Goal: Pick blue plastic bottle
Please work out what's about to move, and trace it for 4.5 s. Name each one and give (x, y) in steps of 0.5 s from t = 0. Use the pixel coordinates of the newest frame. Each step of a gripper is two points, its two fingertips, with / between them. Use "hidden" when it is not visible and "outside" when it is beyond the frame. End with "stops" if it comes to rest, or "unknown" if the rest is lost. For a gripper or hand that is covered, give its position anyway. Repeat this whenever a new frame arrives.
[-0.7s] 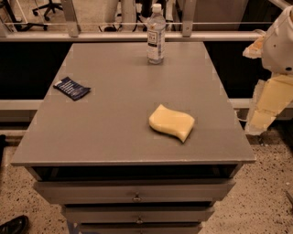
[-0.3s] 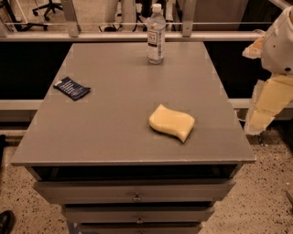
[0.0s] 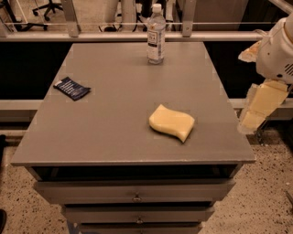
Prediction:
clear plastic bottle: (156, 36) (156, 36) (156, 36) (156, 36) (156, 36) (156, 36) (156, 35) (153, 35) (146, 33) (147, 26)
robot gripper: (244, 130)/(239, 57) (212, 114)/(218, 55) (189, 95)/(203, 46) (172, 75)/(190, 35) (159, 56)/(178, 27) (149, 52)/(166, 30) (141, 49)/(158, 31) (137, 46)/(152, 32) (139, 41)/(147, 32) (141, 34)/(148, 26)

